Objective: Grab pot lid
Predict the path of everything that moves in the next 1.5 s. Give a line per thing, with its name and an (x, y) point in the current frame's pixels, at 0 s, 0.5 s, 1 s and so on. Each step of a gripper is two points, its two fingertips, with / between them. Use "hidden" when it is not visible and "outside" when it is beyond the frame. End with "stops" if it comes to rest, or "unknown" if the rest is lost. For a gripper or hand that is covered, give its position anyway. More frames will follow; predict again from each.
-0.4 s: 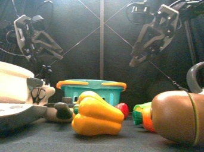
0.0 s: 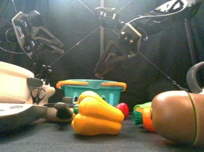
left gripper: (62, 45)/(63, 52) (50, 45)/(52, 51) (47, 47)/(49, 53) (45, 48)/(48, 53)
right gripper: (96, 73)/(98, 77) (68, 82)/(74, 86) (63, 93)/(72, 95) (62, 100)/(70, 100)

